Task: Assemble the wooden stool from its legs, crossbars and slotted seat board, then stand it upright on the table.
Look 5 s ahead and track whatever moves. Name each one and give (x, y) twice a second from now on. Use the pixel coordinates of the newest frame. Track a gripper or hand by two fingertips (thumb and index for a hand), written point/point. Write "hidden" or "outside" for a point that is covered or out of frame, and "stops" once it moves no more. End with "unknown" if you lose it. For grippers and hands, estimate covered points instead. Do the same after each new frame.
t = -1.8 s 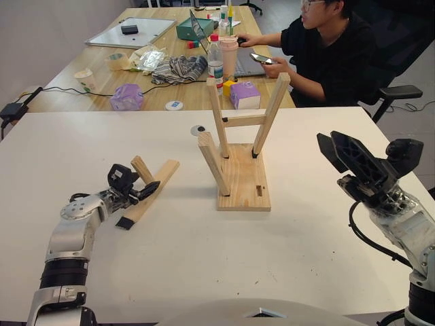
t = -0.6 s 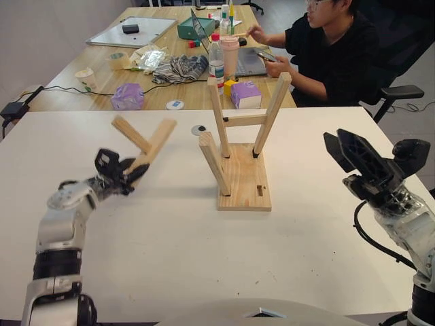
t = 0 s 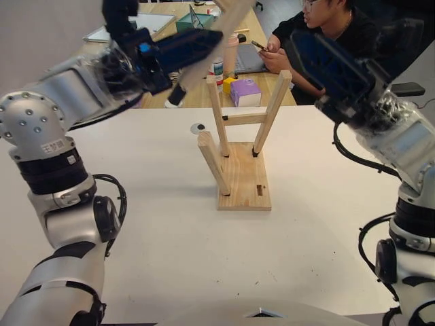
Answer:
wooden leg with crossbar: (216, 31) (251, 39) (254, 43) (257, 47) (265, 71) (282, 125) (292, 153) (309, 137) (338, 110) (350, 96) (330, 108)
left gripper: (223, 35)/(215, 32) (249, 65)/(241, 62) (245, 73)/(238, 70) (242, 82)/(235, 78) (226, 92)/(220, 88) (192, 103)/(186, 101) (180, 110)/(174, 108) (184, 122)/(179, 120) (170, 166)/(162, 158) (213, 181)/(201, 164) (209, 182)/(197, 165)
right gripper: (294, 31)/(285, 45) (287, 2)/(268, 37) (279, 15)/(268, 45) (270, 29)/(267, 52) (268, 64)/(273, 77) (279, 132)/(288, 129) (288, 166)/(300, 155) (302, 151)/(315, 140) (322, 124)/(336, 116) (334, 107)/(349, 103) (314, 123)/(330, 116)

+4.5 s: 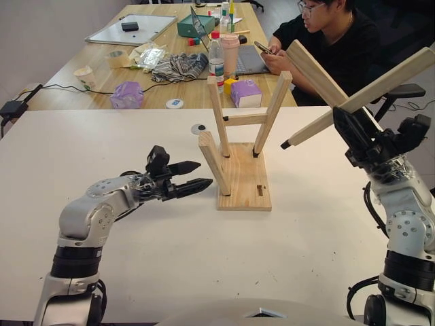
wooden leg with crossbar: (350, 96) (330, 108) (310, 120) (288, 135) (262, 163) (258, 165) (268, 173) (268, 178) (258, 175) (254, 171) (250, 167)
wooden stool body: (243, 153) (239, 159) (236, 166) (232, 169) (227, 160) (226, 158) (224, 156) (220, 155) (220, 159) stops
left gripper: (213, 181)/(201, 164) (209, 182)/(197, 165) (205, 183)/(193, 166) (201, 181)/(190, 164) (196, 167)/(187, 149) (196, 163)/(187, 146) (194, 162)/(186, 144) (191, 164)/(183, 145) (193, 170)/(186, 154) (193, 172)/(186, 157) (195, 173)/(188, 159)
right gripper: (334, 107)/(349, 103) (314, 123)/(330, 116) (295, 138)/(312, 130) (275, 156)/(293, 146) (255, 180)/(271, 170) (251, 179)/(266, 170) (258, 186)/(273, 179) (259, 193)/(275, 181) (252, 191)/(266, 173) (250, 188)/(264, 168) (248, 184)/(262, 165)

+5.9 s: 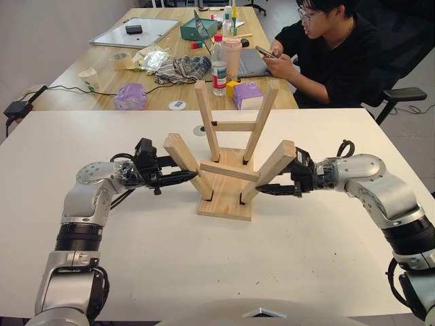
left gripper: (198, 174)/(190, 160) (198, 174)/(190, 160) (198, 175)/(190, 161) (201, 174)/(192, 160) (193, 156)/(182, 136) (201, 88)/(183, 52) (246, 115)/(236, 110) (249, 154)/(243, 156) (256, 86)/(249, 90) (147, 149)/(143, 145) (190, 170)/(186, 167)
right gripper: (256, 188)/(268, 169) (254, 190)/(266, 170) (251, 191)/(262, 172) (252, 188)/(264, 170) (252, 187)/(264, 169) (251, 187)/(263, 169) (251, 187)/(263, 169) (250, 188)/(262, 170) (250, 188)/(262, 170) (249, 188)/(261, 170) (258, 199)/(263, 181)

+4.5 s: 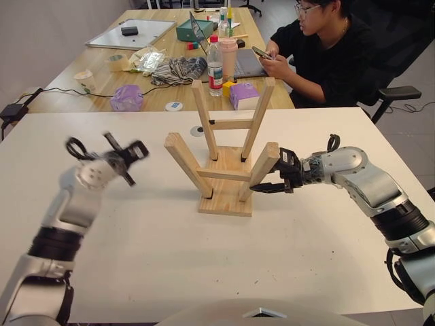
wooden leg with crossbar: (251, 172) (259, 171) (265, 169) (269, 167) (271, 166) (278, 159) (279, 154) (279, 151) (278, 151) (284, 149) (273, 149)
wooden stool body: (223, 158) (232, 158) (237, 157) (241, 156) (241, 156) (244, 158) (239, 168) (235, 174) (235, 173) (239, 170) (241, 177)
left gripper: (147, 149)/(143, 145) (190, 170)/(186, 167) (200, 185)/(196, 183) (189, 193)/(185, 191) (185, 188)/(181, 187) (180, 180)/(176, 179) (178, 176)/(174, 174) (180, 183)/(176, 176) (193, 198)/(187, 184) (210, 194)/(200, 180) (206, 198)/(200, 187)
right gripper: (249, 188)/(261, 170) (258, 199)/(263, 181) (266, 204)/(272, 188) (266, 203)/(280, 190) (246, 190)/(264, 185) (259, 182)/(271, 178) (270, 185)/(273, 174) (282, 199)/(282, 181) (279, 219)/(285, 200) (262, 217)/(273, 202) (263, 198)/(277, 191)

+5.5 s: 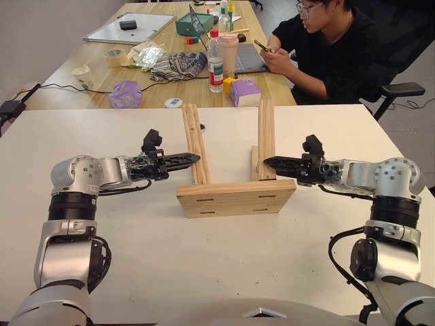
wooden leg with crossbar: (261, 153) (261, 153) (261, 153) (263, 152) (271, 145) (269, 134) (258, 123) (250, 120) stops
wooden stool body: (235, 175) (235, 175) (236, 175) (237, 169) (240, 137) (238, 109) (228, 102) (217, 103) (213, 103) stops
left gripper: (200, 158)/(196, 159) (200, 177)/(194, 172) (199, 197)/(192, 184) (198, 201)/(190, 186) (195, 146)/(189, 144) (192, 90)/(187, 99) (183, 71)/(176, 86) (148, 67)/(145, 91) (135, 80)/(113, 95) (140, 89)/(103, 94) (140, 86)/(103, 90)
right gripper: (263, 161)/(270, 166) (264, 178)/(273, 175) (265, 194)/(276, 183) (269, 196)/(280, 181) (283, 138)/(288, 138) (285, 88)/(287, 98) (285, 69)/(286, 89) (303, 64)/(299, 95) (336, 84)/(314, 95) (345, 102)/(311, 99) (331, 107)/(295, 108)
hand on the left: (270, 50)/(265, 50) (271, 50)/(266, 51) (271, 51)/(267, 51) (272, 50)/(267, 51) (272, 46)/(267, 47) (272, 44)/(267, 45) (271, 47)/(266, 47) (254, 43)/(246, 38) (241, 39)/(234, 31) stops

